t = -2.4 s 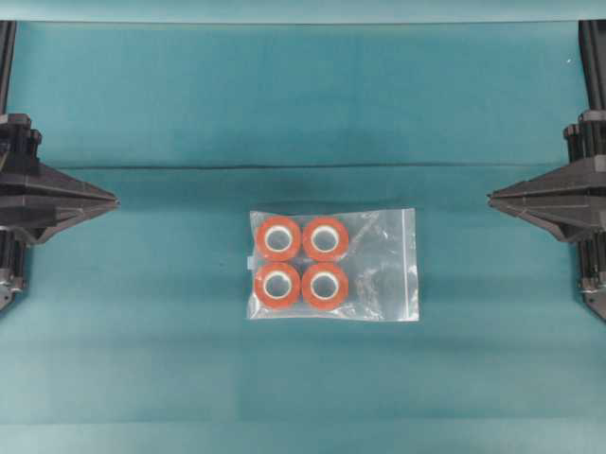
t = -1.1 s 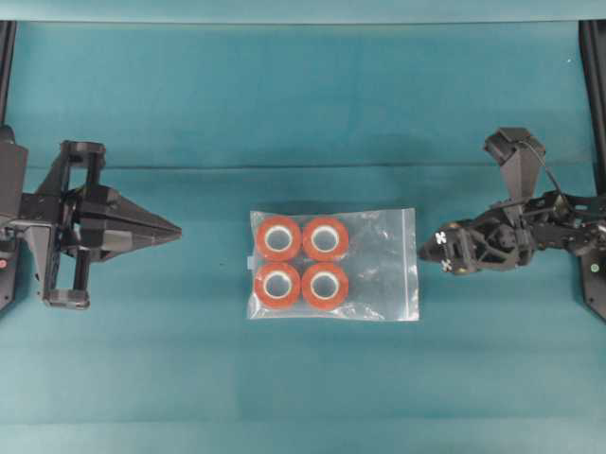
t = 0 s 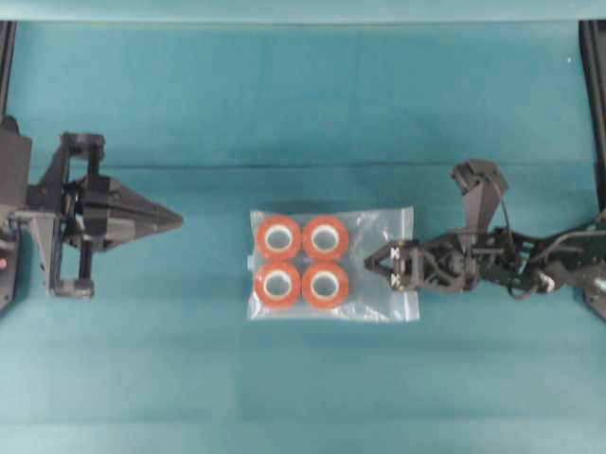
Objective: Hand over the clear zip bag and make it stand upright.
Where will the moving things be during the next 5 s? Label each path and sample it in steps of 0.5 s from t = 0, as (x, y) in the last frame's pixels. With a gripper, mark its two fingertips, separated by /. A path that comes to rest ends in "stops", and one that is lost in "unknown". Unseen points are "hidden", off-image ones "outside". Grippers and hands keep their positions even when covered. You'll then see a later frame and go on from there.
clear zip bag with orange tape rolls: (332, 265) (331, 263) (330, 262) (332, 266) (343, 267) (342, 256) (334, 247) (329, 244) (325, 240) (321, 236) (319, 237)
robot's left gripper: (183, 220)/(183, 220) (182, 220)/(182, 220) (182, 220)/(182, 220) (173, 216)/(173, 216) (161, 208)/(161, 208) (156, 208)/(156, 208) (146, 199)/(146, 199) (152, 201)/(152, 201) (163, 199)/(163, 199) (166, 174)/(166, 231) (167, 187)/(171, 246)
robot's right gripper: (363, 263)/(400, 261) (369, 260)/(395, 261) (379, 252)/(381, 252) (359, 248)/(361, 247) (347, 254)/(349, 251) (340, 243)/(340, 239) (332, 232)/(332, 227) (324, 230)/(323, 225) (324, 223)/(323, 218) (317, 220)/(316, 215) (316, 217)/(315, 213)

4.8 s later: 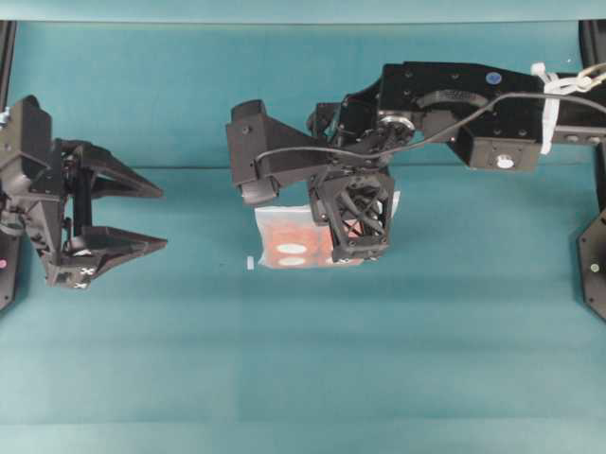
robot's left gripper: (168, 187)/(172, 246) (178, 195)/(181, 254) (240, 225)/(246, 284) (274, 226)/(285, 280) (304, 230)/(315, 280) (303, 248)/(306, 261) (302, 251)/(304, 265) (300, 253)/(302, 266) (299, 256)/(300, 270) stops
robot's right gripper: (318, 218)/(317, 214) (315, 223)/(314, 219) (314, 225)/(314, 221) (314, 226)/(313, 222) (315, 227)/(314, 223) (315, 227)/(314, 223) (319, 230)/(318, 226) (320, 234)/(319, 226) (316, 271)/(313, 208) (334, 257)/(331, 191) (368, 248)/(366, 180)

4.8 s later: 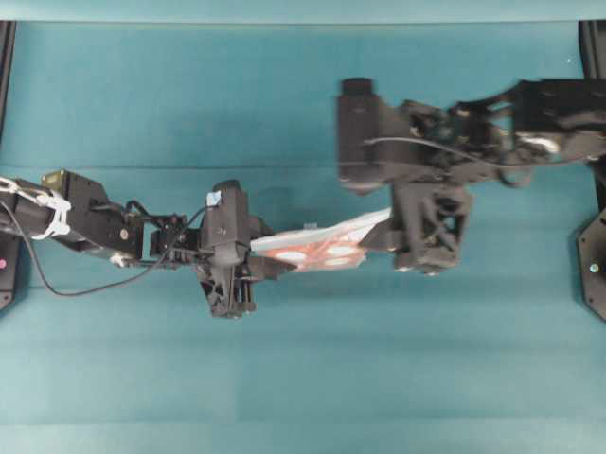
robot's right gripper: (363, 252)/(359, 184) (376, 236)/(375, 165) (386, 236)/(385, 164) (387, 236)/(386, 165) (393, 237)/(391, 165) stops

